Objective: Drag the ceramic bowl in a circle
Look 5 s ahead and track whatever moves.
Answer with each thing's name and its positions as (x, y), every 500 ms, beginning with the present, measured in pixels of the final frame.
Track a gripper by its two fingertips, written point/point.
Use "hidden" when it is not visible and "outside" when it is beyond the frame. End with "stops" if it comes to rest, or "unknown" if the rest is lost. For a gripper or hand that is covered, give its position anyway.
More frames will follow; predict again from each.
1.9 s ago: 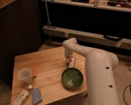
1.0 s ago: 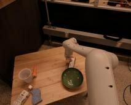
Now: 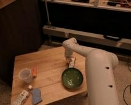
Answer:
robot's right gripper: (67, 62)/(67, 61) (68, 59)/(68, 58) (72, 56)/(72, 55) (75, 57)/(76, 56) (75, 57)/(75, 55) (78, 63)/(79, 61) (80, 66)/(82, 64) (81, 69)/(87, 66) (80, 71)/(86, 67) (77, 75)/(82, 70) (78, 74)/(82, 71)

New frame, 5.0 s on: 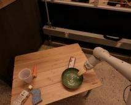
green ceramic bowl: (72, 78) (72, 78) (69, 79) (65, 79) (61, 79) (55, 79) (57, 72) (65, 71) (72, 77) (71, 82) (63, 86)
robot's right gripper: (78, 74)/(82, 71) (78, 74)/(82, 70) (77, 72)/(78, 71) (72, 73)/(72, 72) (60, 72)/(60, 71) (56, 70)/(56, 69) (61, 61)/(61, 61) (70, 62)/(70, 61) (77, 68)/(77, 68) (71, 73)/(71, 72) (60, 76)/(60, 75)

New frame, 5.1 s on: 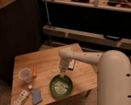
green ceramic bowl: (61, 86) (55, 83) (58, 74) (67, 71) (74, 77) (69, 85) (60, 89) (54, 85) (61, 79) (68, 74) (76, 75)
robot's right gripper: (58, 76)/(58, 75) (53, 72)/(53, 71) (59, 64)/(59, 63) (69, 62)/(69, 62) (76, 68)/(76, 67) (68, 76)/(68, 76) (57, 79)/(57, 78) (51, 74)/(51, 73) (57, 64)/(57, 64) (68, 60)/(68, 59) (76, 65)/(76, 64)

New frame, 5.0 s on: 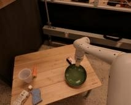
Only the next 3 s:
green ceramic bowl: (76, 75) (71, 87) (62, 91) (54, 93) (53, 83) (59, 72) (65, 68)
robot's right gripper: (76, 65)/(76, 64) (71, 76)/(71, 75) (59, 80)/(58, 79) (50, 81)/(50, 80) (50, 71)/(50, 71) (58, 61)/(58, 60) (71, 59)/(71, 58)

